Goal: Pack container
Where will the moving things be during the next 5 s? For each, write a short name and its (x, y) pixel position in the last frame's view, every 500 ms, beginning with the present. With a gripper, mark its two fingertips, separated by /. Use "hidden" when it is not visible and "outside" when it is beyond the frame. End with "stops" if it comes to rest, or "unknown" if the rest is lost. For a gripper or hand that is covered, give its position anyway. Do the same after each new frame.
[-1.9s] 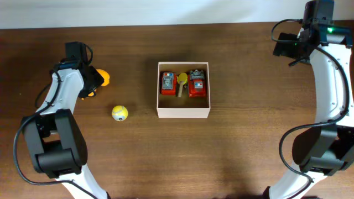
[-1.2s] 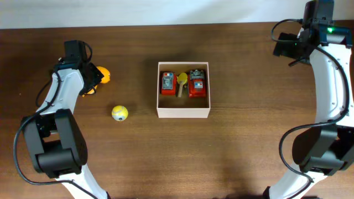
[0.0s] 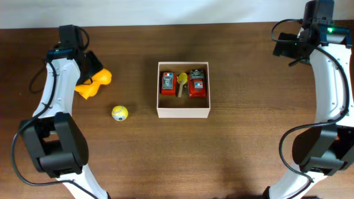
orange toy animal: (94, 83) (94, 82) (94, 82) (95, 82) (96, 76) (115, 70) (150, 67) (180, 78) (181, 91) (182, 99) (186, 101)
robot's left gripper: (88, 76)/(97, 70) (87, 80)/(96, 74) (88, 83)/(97, 78) (90, 82)/(95, 79) (94, 80)/(95, 79) (98, 57)/(100, 56) (142, 52)/(144, 52) (176, 75)/(178, 76) (177, 85)/(178, 86) (179, 94)/(181, 95) (184, 96)/(186, 96)

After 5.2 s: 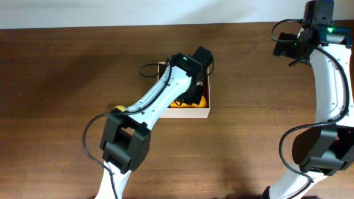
yellow ball with eye print: (119, 113) hidden hidden hidden hidden (119, 113) (122, 114) (123, 115) (124, 115) (124, 104) (109, 90)
robot's left gripper: (186, 101)/(188, 102) (178, 99)/(197, 105) (179, 88)/(199, 94) (131, 71)/(153, 71) (117, 102)/(140, 103) (110, 108)/(131, 108) (115, 115)/(133, 114) (118, 117)/(130, 116) (120, 117)/(128, 116) (120, 105)/(128, 104) (119, 96)/(127, 95)

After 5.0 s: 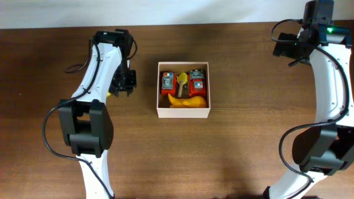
yellow ball with eye print: (109, 90) (100, 70) (105, 52) (122, 27) (141, 33) (148, 34) (155, 38) (161, 42) (162, 44) (158, 45) (156, 39)
robot's left gripper: (119, 96)/(127, 95) (92, 69)/(105, 68) (87, 59)/(101, 56) (98, 48)/(110, 45) (113, 30)/(126, 30) (125, 39)/(137, 39) (150, 35)/(162, 38) (148, 33)/(161, 36) (151, 36)/(162, 39) (141, 39)/(155, 42) (134, 36)/(149, 39)

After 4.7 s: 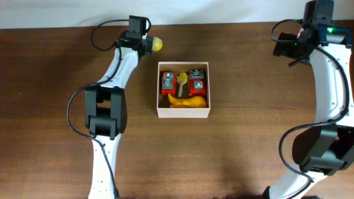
yellow ball with eye print: (155, 44) (157, 36) (158, 29) (156, 26) hidden hidden hidden hidden hidden hidden hidden
robot's left gripper: (132, 41)/(147, 44) (137, 27)/(152, 29) (149, 26)/(163, 30) (151, 24)/(164, 27) (155, 29)/(166, 32) (157, 30)/(162, 32) (153, 31)/(164, 34) (153, 32)/(164, 35) (154, 33)/(162, 35) (156, 34)/(161, 35) (151, 34)/(164, 37)

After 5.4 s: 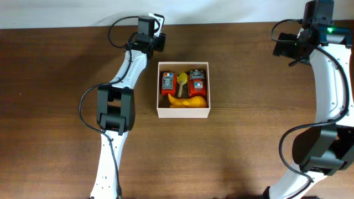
yellow ball with eye print: hidden hidden hidden hidden hidden hidden hidden (173, 62) (178, 75) (184, 76) (178, 83)
robot's left gripper: (154, 35)/(163, 38) (154, 35)/(163, 37) (155, 34)/(163, 36) (153, 35)/(162, 37) (148, 27)/(158, 29) (142, 35)/(153, 38) (158, 42)/(169, 47) (172, 53)/(183, 58) (176, 73)/(186, 78) (185, 72)/(196, 78) (171, 89)/(181, 95)

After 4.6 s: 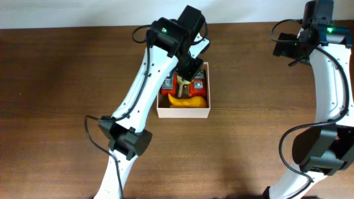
yellow ball with eye print: (185, 76) (176, 84) (168, 93) (165, 97) (165, 99) stops
robot's left gripper: (184, 70)/(195, 76) (167, 94)/(177, 100) (161, 94)/(171, 99) (161, 92)/(171, 97) (156, 87)/(178, 99) (161, 69)/(184, 81) (124, 17)/(156, 24) (80, 33)/(113, 32) (83, 33)/(115, 32) outside (53, 68)/(90, 61)

